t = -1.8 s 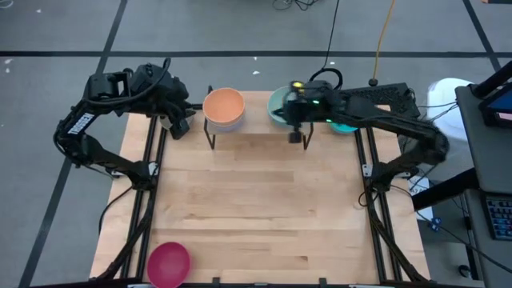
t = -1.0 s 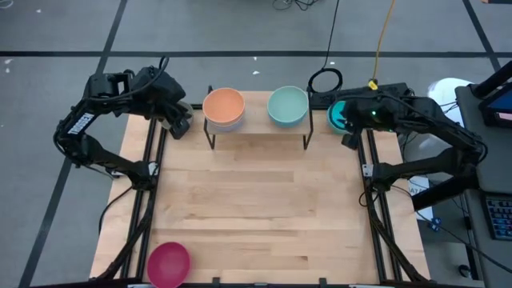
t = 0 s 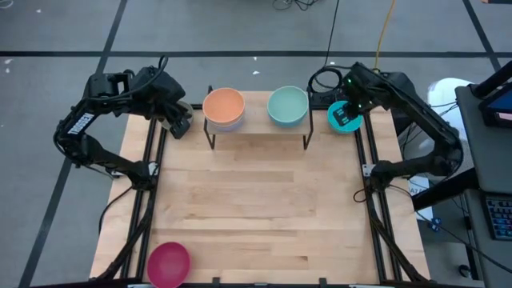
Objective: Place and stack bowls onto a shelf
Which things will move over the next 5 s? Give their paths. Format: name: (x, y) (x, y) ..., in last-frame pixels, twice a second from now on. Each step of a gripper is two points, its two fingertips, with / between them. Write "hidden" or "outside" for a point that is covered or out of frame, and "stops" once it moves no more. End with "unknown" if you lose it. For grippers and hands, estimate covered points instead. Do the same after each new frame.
turquoise bowl: (344, 118) (344, 118) (344, 118) (344, 118) (345, 116) (345, 115) (350, 109) (358, 93) (347, 83) (315, 84) (295, 92)
robot's right gripper: (347, 112)/(351, 110) (346, 112)/(349, 109) (343, 116)/(346, 114) (339, 127)/(342, 125) (337, 127)/(339, 124) (337, 129)/(339, 127) (338, 126)/(338, 126) (354, 106)/(354, 106) (340, 103)/(340, 103) (312, 104)/(312, 104) (299, 116)/(299, 116)

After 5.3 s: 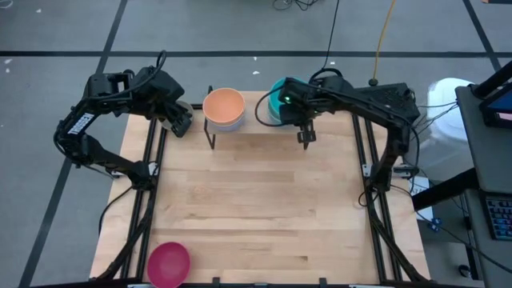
magenta bowl: (168, 266) (168, 266) (168, 266) (168, 266) (168, 266) (168, 266) (168, 266) (168, 266) (168, 266) (168, 266) (182, 248)
robot's left gripper: (188, 111)/(192, 116) (188, 111)/(192, 116) (188, 111)/(192, 116) (188, 112)/(192, 117) (194, 148)/(195, 154) (174, 198)/(175, 204) (177, 230)/(178, 237) (169, 241)/(171, 247) (167, 238)/(168, 244) (171, 242)/(173, 248) (174, 242)/(175, 242)
robot's right gripper: (294, 119)/(294, 119) (291, 119)/(291, 118) (289, 120)/(288, 113) (289, 120)/(287, 112) (296, 111)/(295, 102) (305, 108)/(304, 98) stops

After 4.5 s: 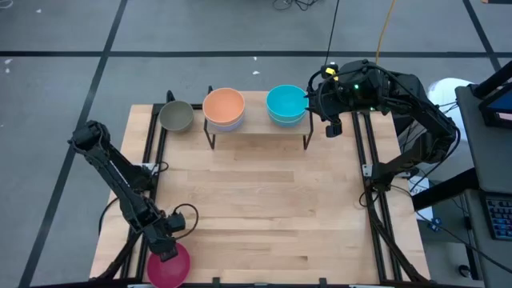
magenta bowl: (168, 266) (182, 248) (197, 230) (198, 183) (199, 135) (210, 106) (220, 90) (219, 90) (220, 94) (219, 107) (220, 108)
robot's left gripper: (171, 242)/(173, 248) (174, 242)/(175, 242) (187, 220)/(187, 220) (185, 170)/(185, 170) (181, 118)/(182, 118) (199, 88)/(200, 88) (207, 84)/(207, 84) (207, 84)/(207, 84) (207, 88)/(207, 88) (205, 101)/(206, 102) (208, 98)/(210, 99)

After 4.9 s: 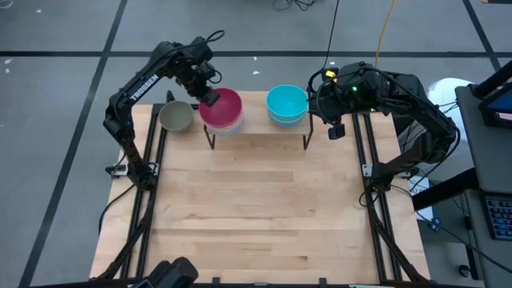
robot's left gripper: (206, 100)/(208, 102) (210, 85)/(212, 87) (222, 106)/(222, 106) (227, 135)/(227, 135) (220, 139)/(220, 139) (217, 129)/(217, 129) (217, 124)/(217, 124) (200, 116)/(200, 116) (186, 102)/(189, 105) (166, 97)/(174, 98) (161, 113)/(168, 112)

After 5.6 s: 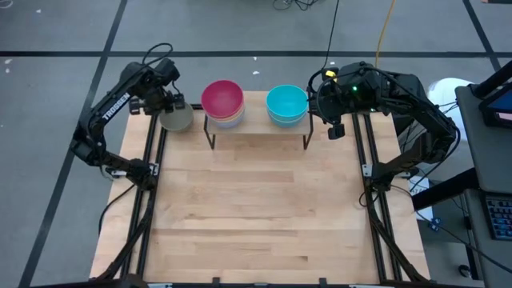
grey-green bowl: (176, 118) (176, 118) (176, 118) (176, 116) (177, 114) (177, 114) (178, 116) (179, 118) (179, 115) (180, 110) (176, 103)
robot's left gripper: (158, 115)/(166, 114) (162, 122)/(169, 120) (169, 128)/(174, 125) (170, 131)/(175, 127) (172, 128)/(177, 124) (172, 128)/(177, 124) (171, 129)/(177, 125) (172, 134)/(177, 130) (177, 132)/(178, 131) (176, 129)/(177, 129) (165, 113)/(166, 113)

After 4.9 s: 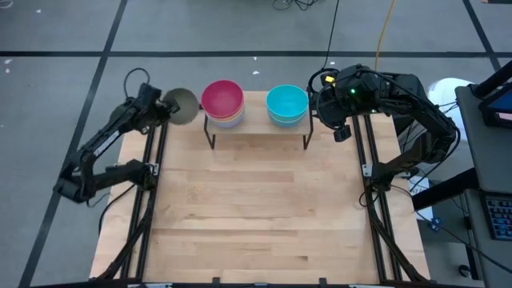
grey-green bowl: (180, 106) (168, 101) (170, 104) (185, 105) (202, 105) (218, 105) (232, 102) (246, 99) (249, 102) (252, 105) (254, 107)
robot's left gripper: (168, 116)/(169, 116) (155, 106)/(155, 106) (159, 101)/(159, 101) (160, 91)/(160, 92) (181, 88)/(181, 89) (208, 88)/(209, 88) (223, 83)/(223, 83) (228, 87)/(228, 87) (229, 92)/(229, 92) (230, 97)/(230, 98) (239, 104)/(239, 104)
robot's right gripper: (313, 115)/(311, 106) (313, 115)/(311, 105) (307, 111)/(307, 102) (292, 119)/(291, 110) (276, 119)/(276, 110) (271, 103)/(273, 94) (267, 108)/(271, 99) (269, 104)/(272, 97) (265, 99)/(269, 93) (266, 95)/(271, 89) (270, 88)/(272, 85)

